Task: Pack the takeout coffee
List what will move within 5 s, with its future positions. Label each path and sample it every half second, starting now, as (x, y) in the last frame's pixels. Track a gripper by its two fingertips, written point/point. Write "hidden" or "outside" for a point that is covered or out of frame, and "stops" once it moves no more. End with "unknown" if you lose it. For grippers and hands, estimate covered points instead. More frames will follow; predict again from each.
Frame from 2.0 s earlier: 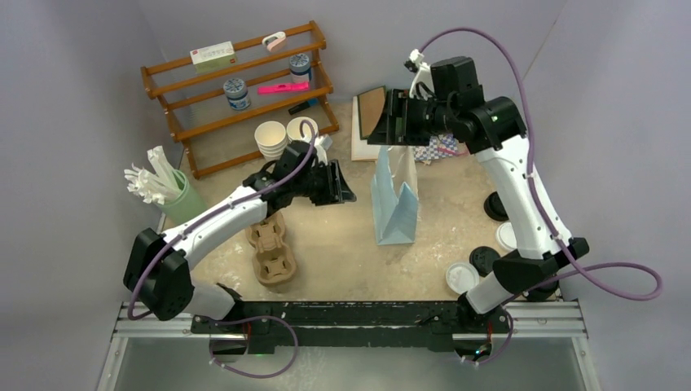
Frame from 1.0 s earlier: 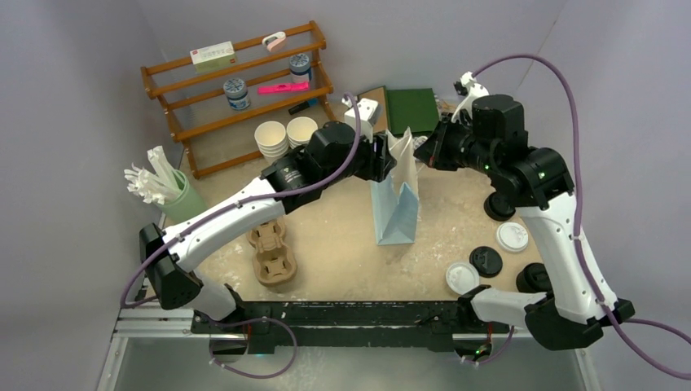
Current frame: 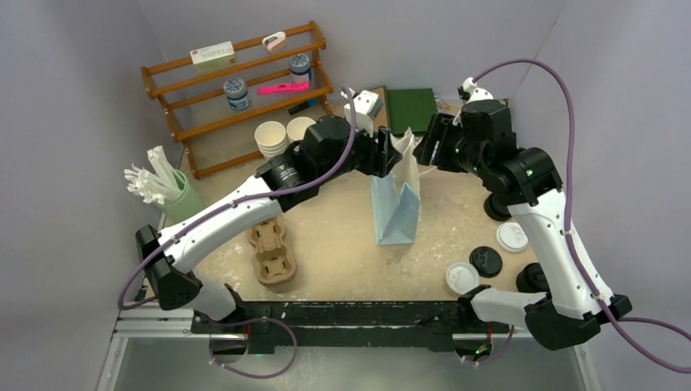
light blue paper bag: (395, 191) (395, 191) (396, 190) (394, 190) (389, 191) (387, 193) (388, 195) (390, 195) (390, 189) (385, 182) (375, 179)
left gripper: (397, 163)/(402, 156) (411, 168)/(417, 160) (395, 167)/(397, 159) (363, 169)/(363, 163) (340, 171)/(339, 166) (333, 175)/(331, 169) (333, 184)/(332, 179) (333, 189)/(332, 184) (343, 169)/(343, 164) (351, 147)/(352, 142) (344, 140)/(345, 134)
right gripper: (420, 163)/(413, 152) (422, 161)/(415, 148) (428, 161)/(424, 151) (438, 163)/(437, 157) (448, 165)/(446, 160) (447, 172)/(445, 167) (443, 181)/(442, 175) (448, 177)/(447, 172) (445, 160)/(443, 154) (439, 143)/(437, 137) (432, 139)/(431, 134)

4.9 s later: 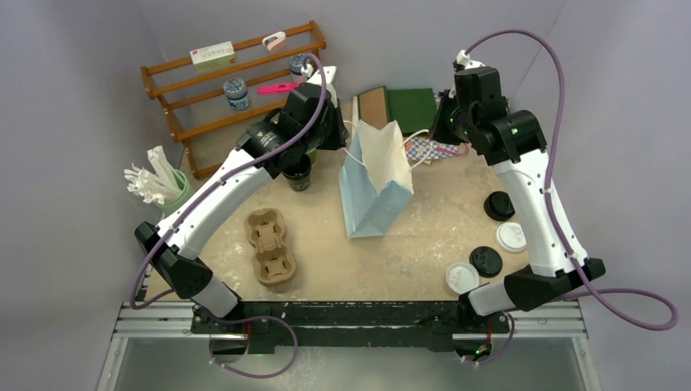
left gripper: (347, 140)/(348, 135) (324, 137)/(325, 126) (301, 134)/(303, 118) (285, 141)/(286, 125) (283, 153)/(287, 140) (264, 143)/(270, 131) (260, 146)/(267, 134) (260, 146)/(267, 133) (260, 146)/(268, 132) (262, 143)/(266, 135) (261, 141)/(264, 136)
right gripper: (432, 138)/(431, 133) (434, 147)/(430, 139) (436, 156)/(429, 144) (441, 180)/(434, 167) (440, 205)/(434, 195) (439, 205)/(433, 196) (439, 201)/(432, 193) (436, 199)/(430, 192) (434, 197)/(427, 190) (433, 196)/(426, 189) (434, 187)/(428, 179)

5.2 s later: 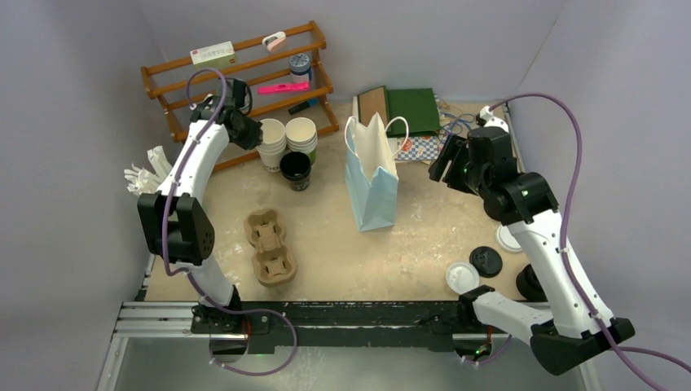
white paper cup: (272, 139) (267, 145) (262, 149) (262, 154) (263, 155) (262, 155) (261, 155) (260, 154) (260, 153) (257, 143) (257, 134)
stack of white paper cups: (272, 149) (268, 155) (264, 160) stops
left gripper: (259, 140)/(262, 136) (255, 146)/(259, 141) (251, 152)/(254, 147) (250, 158)/(253, 153) (250, 160)/(253, 156) (249, 160)/(252, 156) (248, 160)/(251, 156) (247, 159)/(250, 155) (247, 159)/(250, 155) (244, 150)/(247, 146) (243, 144)/(246, 140)
right gripper: (435, 180)/(429, 171) (372, 152)/(358, 140) (307, 146)/(295, 136) (284, 149)/(274, 141) (287, 151)/(277, 142) (287, 155)/(277, 146) (286, 160)/(276, 149) (285, 162)/(276, 151) (284, 163)/(275, 152) (284, 155)/(276, 145) (286, 135)/(275, 126)

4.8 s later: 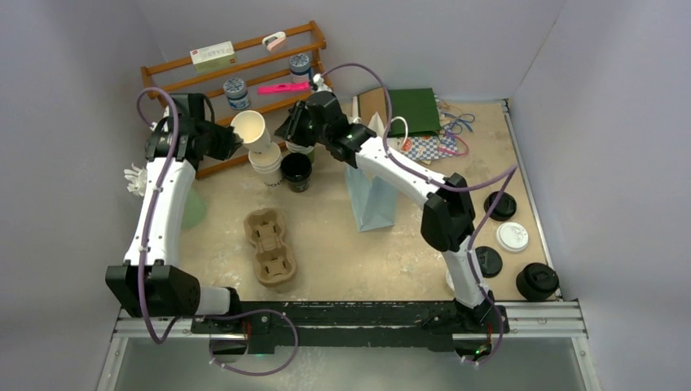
light blue paper bag: (371, 175) (371, 175) (371, 175) (371, 175) (373, 166) (380, 151) stops
white paper cup: (252, 131) (268, 140) (290, 181) (320, 218) (336, 238) (349, 244) (361, 247) (366, 242) (370, 236) (374, 229) (375, 228)
left gripper: (239, 142)/(242, 137) (251, 150)/(255, 146) (272, 188)/(275, 185) (302, 219)/(305, 216) (319, 235)/(322, 232) (333, 241)/(336, 237) (346, 242)/(350, 239) (352, 236)/(355, 233) (357, 229)/(362, 225) (363, 222)/(369, 217) (362, 218)/(368, 213)
right gripper: (285, 140)/(275, 132) (288, 124)/(275, 114) (376, 135)/(366, 127) (399, 137)/(392, 130) (386, 121)/(381, 116) (382, 107)/(370, 102) (422, 137)/(400, 134) (451, 197)/(431, 190) (448, 228)/(429, 216) (444, 259)/(427, 242) (444, 266)/(427, 248)

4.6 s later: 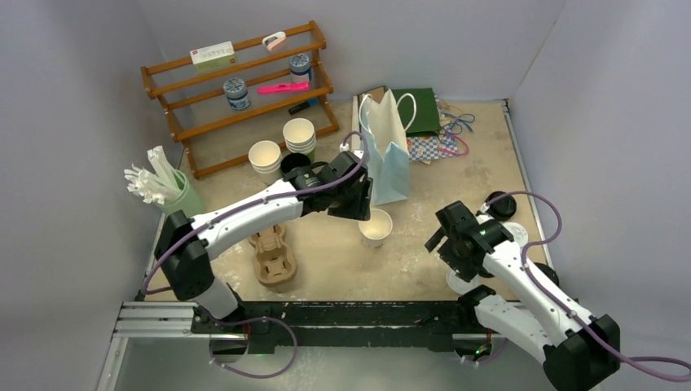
white plastic cup lid: (462, 278) (459, 275) (455, 272) (452, 270) (449, 267) (445, 264) (442, 262) (439, 259) (435, 256) (432, 254) (429, 253)
left gripper: (364, 220)/(370, 215) (361, 218)/(368, 212) (359, 216)/(365, 210) (356, 213)/(362, 207) (353, 211)/(359, 205) (351, 208)/(357, 202) (348, 206)/(354, 200) (345, 204)/(351, 197) (343, 201)/(348, 195) stops

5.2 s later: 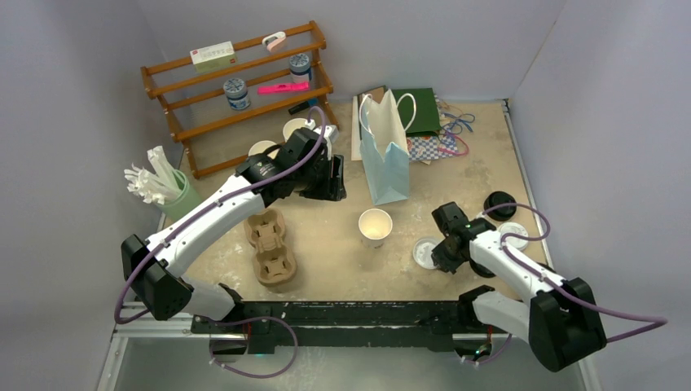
white plastic cup lid: (428, 253) (420, 238) (402, 184) (370, 169) (365, 171) (363, 170) (362, 168) stops
left gripper: (340, 201)/(345, 193) (347, 199)/(355, 191) (343, 200)/(369, 182) (348, 195)/(333, 156) (354, 197)/(339, 150) (359, 199)/(346, 150) (363, 196)/(350, 146) (365, 193)/(352, 142) stops
right gripper: (437, 264)/(432, 256) (434, 244)/(431, 238) (417, 199)/(414, 195) (383, 181)/(381, 176) (377, 181)/(375, 177) (374, 180)/(372, 176) (372, 178)/(371, 174) stops

